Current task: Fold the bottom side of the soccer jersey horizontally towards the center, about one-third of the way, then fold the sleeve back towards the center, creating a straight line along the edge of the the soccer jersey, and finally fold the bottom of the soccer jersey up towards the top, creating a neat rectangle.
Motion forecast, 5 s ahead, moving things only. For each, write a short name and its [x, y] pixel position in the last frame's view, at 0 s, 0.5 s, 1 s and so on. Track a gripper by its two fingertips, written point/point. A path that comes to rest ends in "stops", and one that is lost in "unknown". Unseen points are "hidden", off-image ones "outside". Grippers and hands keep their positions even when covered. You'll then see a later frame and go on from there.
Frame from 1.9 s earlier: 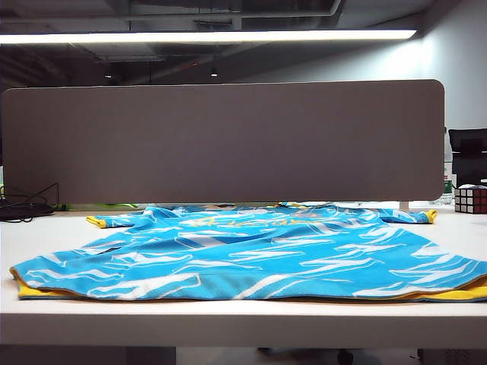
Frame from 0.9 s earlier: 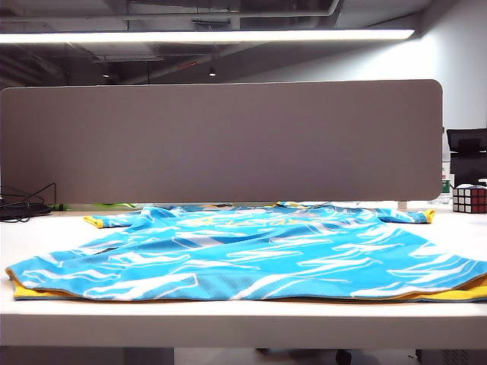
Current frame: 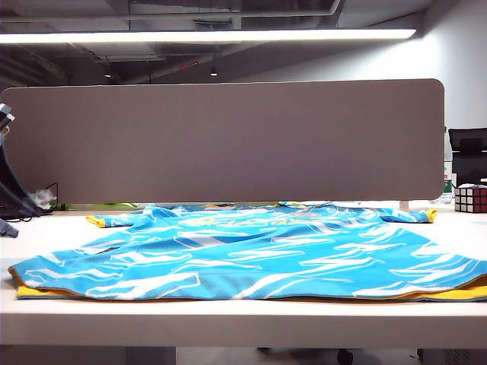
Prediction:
blue soccer jersey: [259, 252] [259, 252] [259, 252] [259, 252] [249, 243] [243, 203] [243, 191] [243, 245] [237, 239] [235, 246] [234, 246]
robot's left gripper: [12, 236]/[38, 214] outside/[38, 246] [66, 287]/[97, 255] [75, 278]/[85, 269] [58, 180]/[61, 176] outside outside [106, 195]/[112, 191] [82, 194]/[88, 191] [3, 197]/[39, 186] outside/[8, 225]
robot's right gripper: outside outside [448, 252]/outside [436, 274]/[449, 284] [440, 189]/[444, 192] outside [453, 80]/[457, 83] [383, 169]/[385, 171] [351, 170]/[364, 180] [388, 170]/[421, 190] [461, 211]/outside

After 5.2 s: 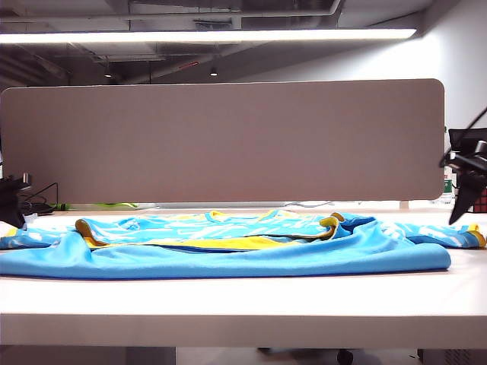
blue soccer jersey: [234, 246] [234, 246] [232, 243] [231, 245] [231, 246] [231, 246] [227, 246] [223, 246] [221, 246] [228, 231] [232, 197]
robot's left gripper: outside/[23, 235] [28, 244]/[32, 242] [81, 180]/[83, 178] [156, 225]/[158, 223] [50, 154]/[76, 138] outside/[8, 219] outside/[29, 245] [22, 272]/[57, 248] [32, 273]/[36, 270] outside [1, 133]/[5, 130]
robot's right gripper: [452, 226]/outside [439, 241]/[446, 244] [408, 171]/[410, 173] [316, 204]/[319, 205] [379, 135]/[416, 151] [418, 218]/[470, 243] [375, 241]/[420, 274] [369, 241]/[414, 273] [392, 265]/[396, 267] [436, 197]/[439, 199] [414, 129]/[417, 132]

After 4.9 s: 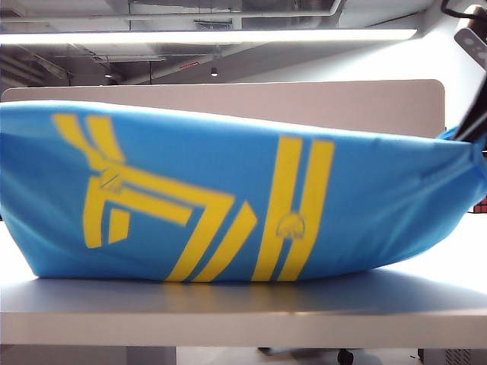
blue soccer jersey: [234, 195] [226, 203] [216, 212] [216, 221] stops
robot's left gripper: outside [60, 152]/[63, 150] [92, 175]/[94, 174] [60, 145]/[78, 135] [55, 90]/[57, 89] outside outside outside outside outside outside
robot's right gripper: [452, 144]/[456, 147] [363, 131]/[366, 133] [323, 166]/[327, 169] [344, 120]/[360, 135] [372, 68]/[373, 69] outside outside outside outside outside outside

